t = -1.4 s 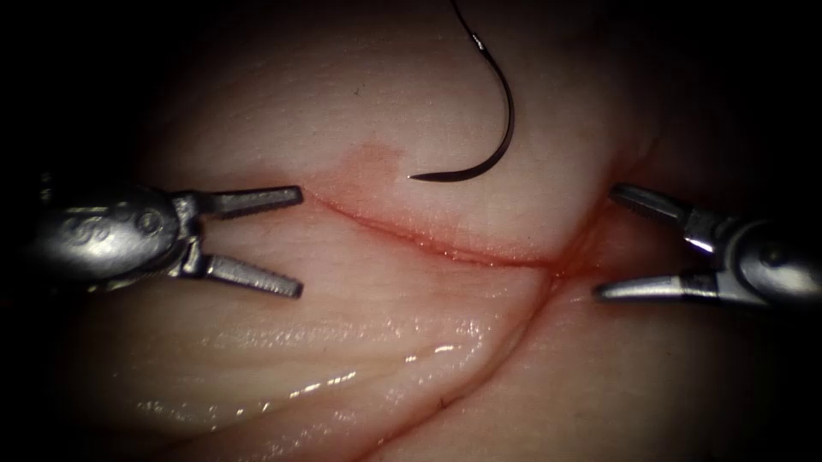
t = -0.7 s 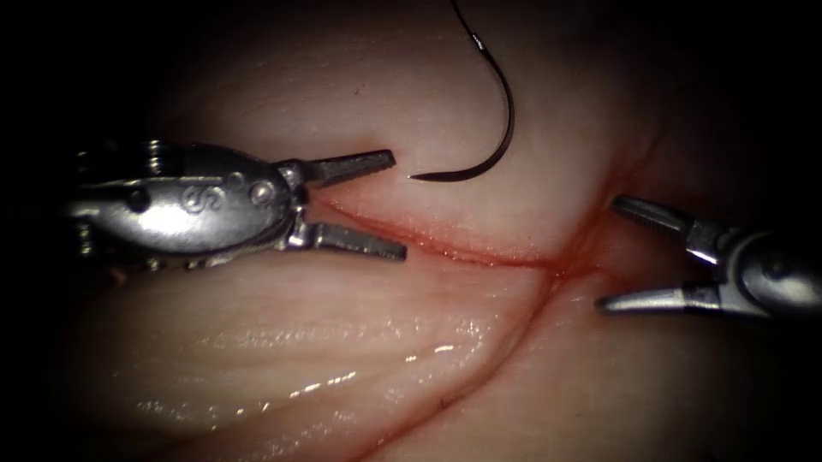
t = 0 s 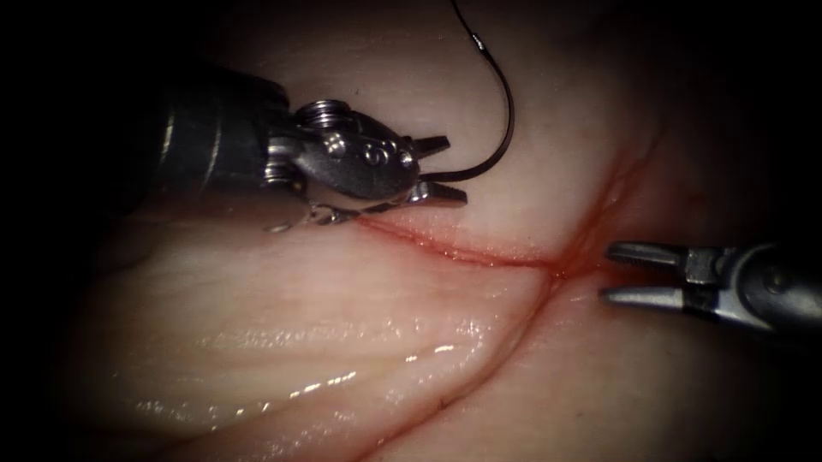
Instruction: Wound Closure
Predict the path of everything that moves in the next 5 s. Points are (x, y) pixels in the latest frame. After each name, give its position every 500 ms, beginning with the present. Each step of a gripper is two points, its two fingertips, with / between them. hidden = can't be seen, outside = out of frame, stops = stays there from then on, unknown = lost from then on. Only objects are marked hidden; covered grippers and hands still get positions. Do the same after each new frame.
curved suture needle: (489, 127) (470, 147) (451, 167) (473, 169) (492, 178) (487, 171) (488, 189) (486, 181) (487, 174) (482, 183) (453, 192)
left gripper: (448, 142)/(466, 198) (426, 177)/(437, 221) (404, 212)/(408, 244) (416, 217)/(417, 251) (431, 226)/(433, 257) (427, 218)/(431, 250) (419, 169)/(460, 301) (408, 144)/(458, 277) (411, 129)/(453, 245) (436, 144)/(462, 246) (458, 168)/(475, 257)
right gripper: (606, 252)/(601, 296) (597, 208)/(582, 270) (587, 165)/(563, 243) (561, 131)/(532, 210) (533, 112)/(496, 184) (489, 106)/(467, 134) (493, 104)/(478, 126) (493, 82)/(483, 110) (493, 67)/(487, 102) (486, 75)/(482, 113) (457, 87)/(453, 125)

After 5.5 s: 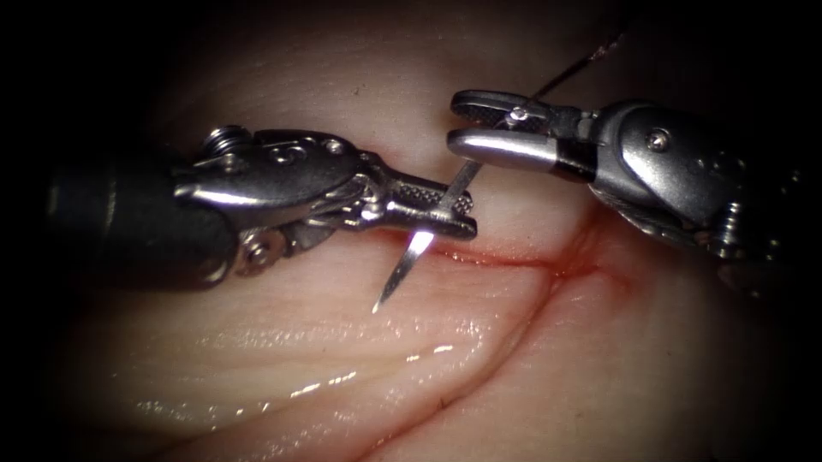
curved suture needle: (444, 207) (451, 208) (444, 193) (432, 166) (437, 158) (438, 158) (447, 154) (455, 149) (424, 136) (400, 130) (387, 130)
left gripper: (470, 201)/(475, 231) (477, 201)/(482, 229) (475, 181)/(482, 207) (469, 146)/(475, 172) (470, 136)/(478, 162) (469, 135)/(477, 160) (479, 132)/(487, 156) (376, 117)/(425, 231) (343, 198)/(381, 292) (346, 247)/(367, 302) (355, 255)/(366, 284)
right gripper: (452, 101)/(448, 140) (458, 102)/(453, 141) (476, 86)/(464, 152) (499, 53)/(469, 155) (490, 41)/(446, 133) (479, 31)/(435, 105) (471, 48)/(447, 87) (466, 49)/(449, 80) (422, 47)/(406, 80) (393, 49)/(378, 81) (380, 55)/(367, 84)

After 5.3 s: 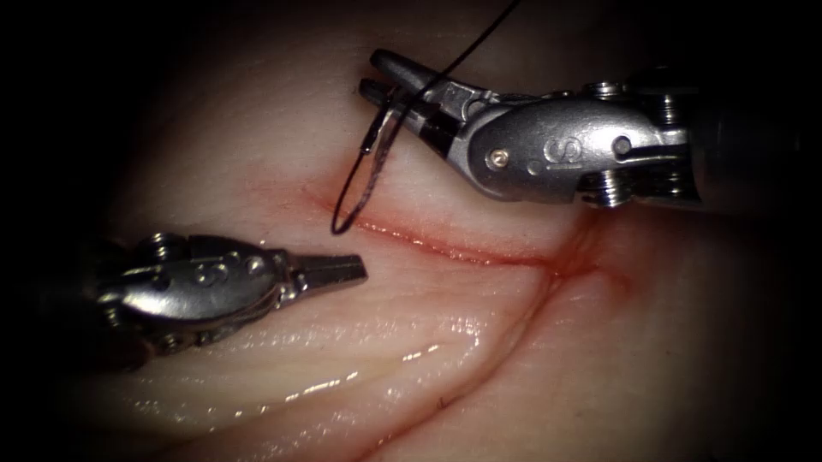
curved suture needle: (379, 130) (329, 190) (343, 214) (349, 214) (349, 219) (348, 221) (346, 224) (345, 229) (348, 233) (355, 237) (359, 242)
left gripper: (361, 261)/(366, 273) (327, 268)/(331, 284) (288, 264)/(290, 278) stops
right gripper: (372, 58)/(360, 86) (326, 124)/(319, 149) (338, 159)/(329, 182) (343, 162)/(334, 184) (342, 169)/(333, 193) (342, 172)/(333, 196) (342, 177)/(334, 200) (340, 184)/(330, 207) (342, 190)/(331, 213) (348, 194)/(338, 217) (349, 198)/(341, 221)

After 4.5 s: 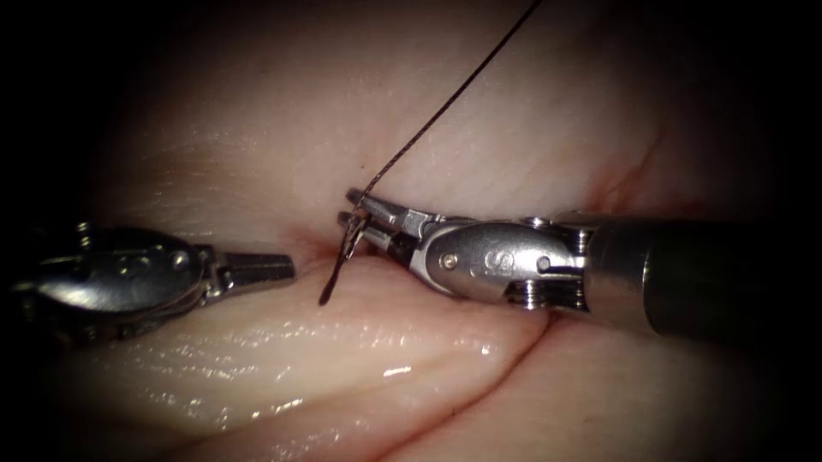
curved suture needle: (355, 237) (359, 242) (370, 244) (403, 239) (402, 232) (401, 219) (391, 208) (381, 208) (374, 208) (364, 213) (361, 240)
left gripper: (292, 261)/(294, 275) (292, 261)/(295, 274) (306, 256)/(308, 269) (360, 244)/(363, 258) (364, 281)/(366, 296) (346, 295)/(348, 309) (345, 299)/(346, 312) (340, 304)/(342, 317) (336, 308)/(337, 322) (336, 312)/(337, 327) (339, 317)/(340, 332)
right gripper: (348, 194)/(338, 217) (349, 198)/(341, 221) (359, 199)/(351, 223) (393, 188)/(383, 212) (395, 176)/(384, 200) (399, 154)/(388, 177) (388, 137)/(378, 159) (372, 141)/(362, 158) (359, 146)/(348, 160) (339, 159)/(328, 171) (320, 199)/(312, 209)

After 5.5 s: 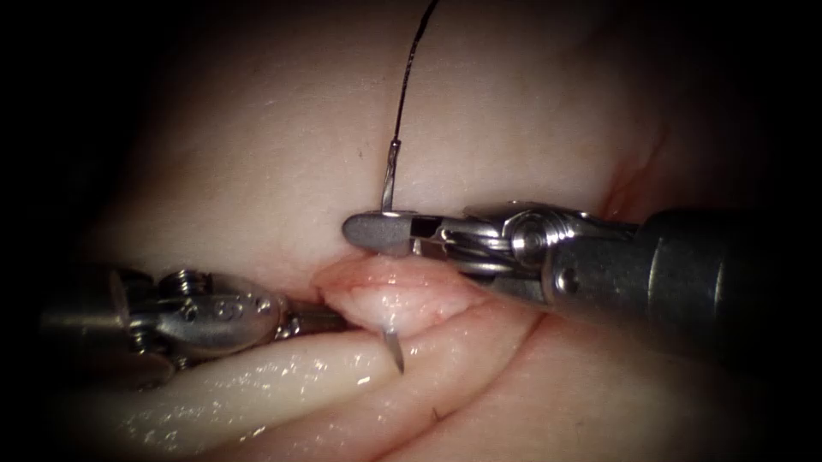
curved suture needle: (389, 254) (384, 248) (379, 241) (374, 235) (390, 214) (396, 240) (393, 260) (384, 239) (387, 240) (388, 240) (379, 240)
left gripper: (345, 314)/(347, 330) (342, 311)/(343, 326) (338, 308)/(339, 323) (334, 304)/(335, 320) (336, 305)/(337, 320) (338, 307)/(339, 322) (341, 306)/(343, 322) (356, 300)/(357, 320) (383, 284)/(385, 324) (410, 267)/(407, 334) (425, 265)/(418, 329)
right gripper: (351, 219)/(343, 230) (347, 188)/(337, 216) (343, 157)/(330, 202) (339, 126)/(324, 189) (357, 130)/(350, 148) (368, 167)/(358, 183) (372, 184)/(359, 204) (397, 135)/(374, 172) (407, 128)/(385, 165) (413, 127)/(392, 162) (417, 130)/(398, 165)

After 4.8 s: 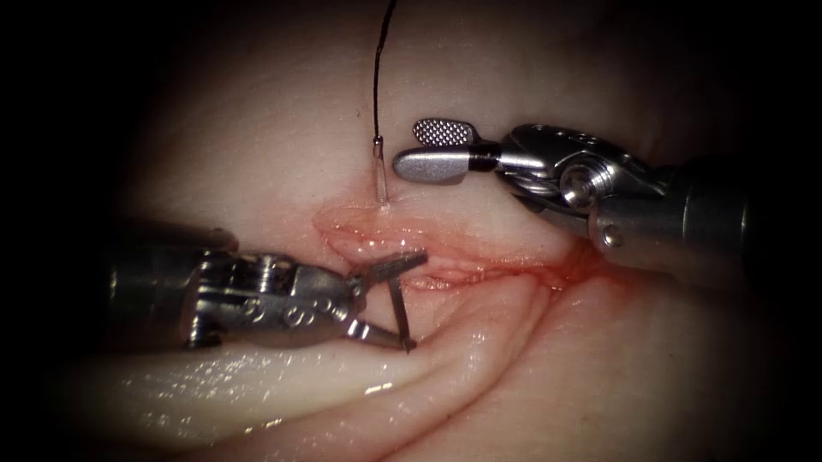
curved suture needle: (389, 241) (365, 239) (378, 285) (352, 360) (388, 238) (435, 190) (442, 220) (449, 226) (453, 231) stops
left gripper: (426, 257)/(415, 345) (424, 277)/(424, 304) (430, 318)/(434, 349) (398, 402)/(399, 436) (443, 298)/(444, 341) (488, 271)/(485, 311) (485, 304)/(479, 336) (486, 311)/(481, 342) (491, 317)/(484, 348) (464, 308)/(459, 336) (387, 269)/(385, 291)
right gripper: (414, 130)/(393, 164) (423, 131)/(405, 167) (425, 155)/(420, 164) (465, 154)/(460, 166) (491, 181)/(487, 209) (512, 179)/(512, 214) (472, 176)/(469, 207) (431, 194)/(435, 228) (411, 204)/(419, 235) (405, 193)/(410, 219) (413, 170)/(412, 191)

